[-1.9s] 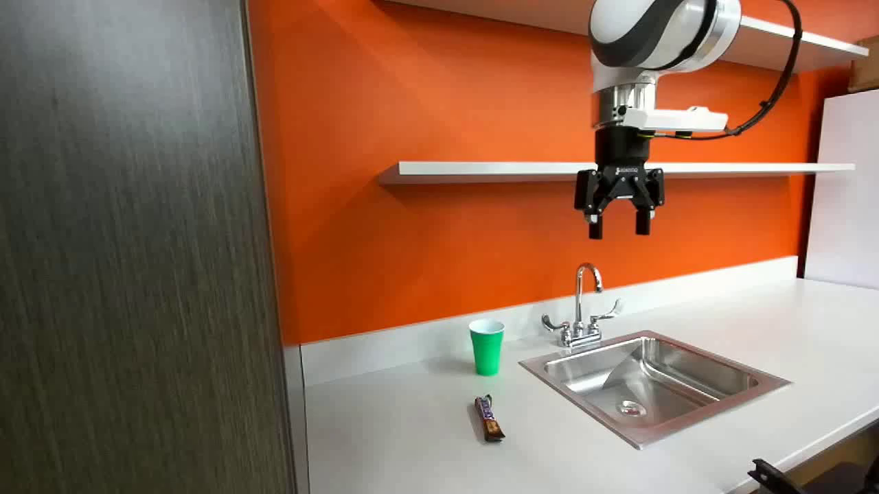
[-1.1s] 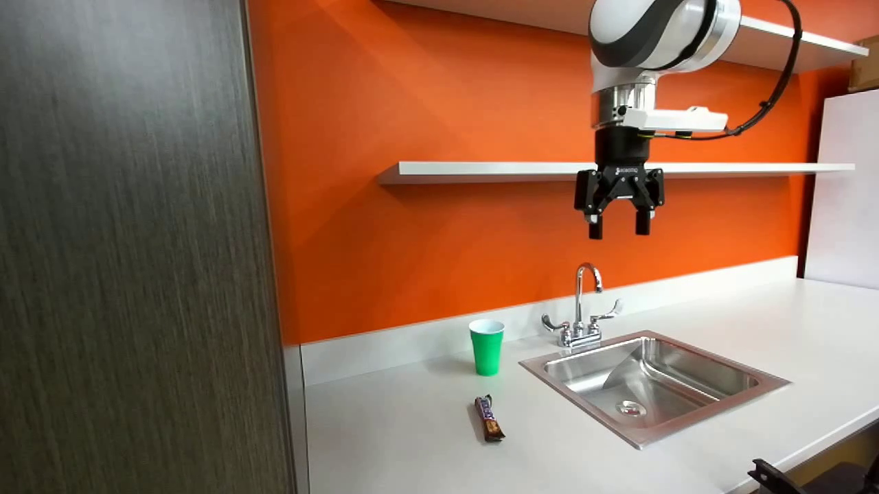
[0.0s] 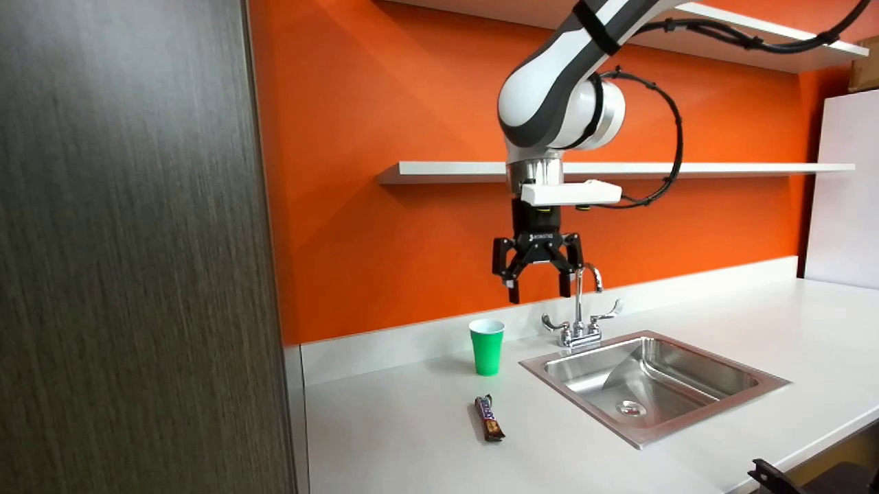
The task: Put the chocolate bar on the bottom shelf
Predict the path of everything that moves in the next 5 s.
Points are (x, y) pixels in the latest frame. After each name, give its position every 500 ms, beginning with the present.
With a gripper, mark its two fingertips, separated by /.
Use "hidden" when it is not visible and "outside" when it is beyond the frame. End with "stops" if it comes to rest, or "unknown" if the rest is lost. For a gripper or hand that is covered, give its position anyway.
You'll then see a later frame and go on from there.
gripper: (563, 296)/(518, 303) (527, 333)/(481, 339) (509, 362)/(464, 369) (508, 376)/(464, 382) (515, 390)/(472, 397) (517, 402)/(474, 410) (516, 409)/(472, 417) (516, 412)/(472, 420) (512, 414)/(476, 421) (498, 424)/(487, 426) (496, 424)/(488, 425)

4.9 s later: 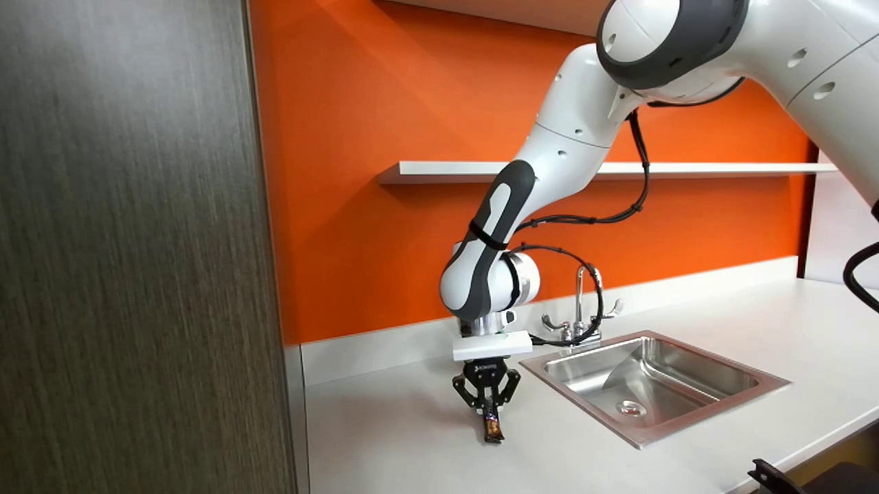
chocolate bar: (492, 420) (501, 403) (512, 384) (530, 342) (532, 269) (517, 221) (501, 173) (485, 146) (469, 145) (459, 151) (452, 154)
gripper: (495, 424)/(487, 425) (499, 411)/(491, 412) (516, 391)/(509, 393) (532, 348)/(524, 350) (535, 265)/(526, 266) (529, 187)/(521, 188) (505, 152)/(497, 153) (484, 143)/(477, 144) (470, 145)/(463, 146) (459, 151)/(452, 152) (456, 154)/(445, 156)

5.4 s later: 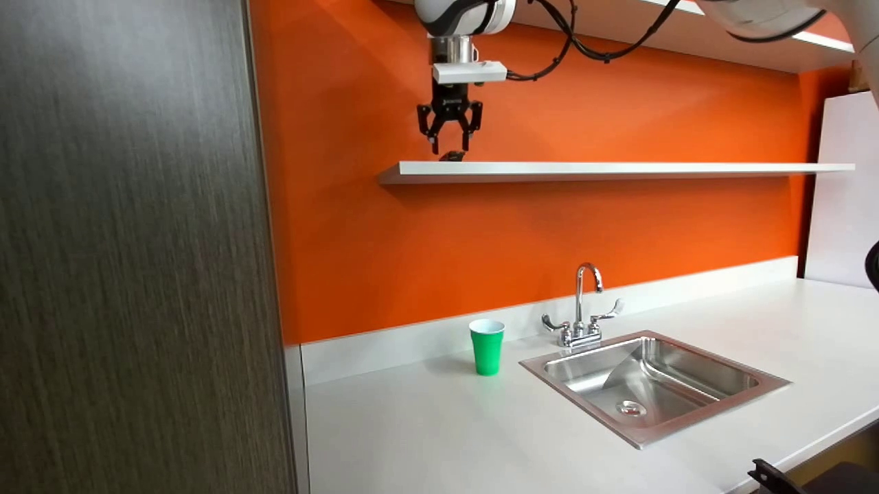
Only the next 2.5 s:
gripper: (464, 150)/(438, 153) (476, 136)/(440, 140) (501, 140)/(462, 144) (543, 172)/(502, 180) (564, 220)/(524, 230) (569, 248)/(530, 255)

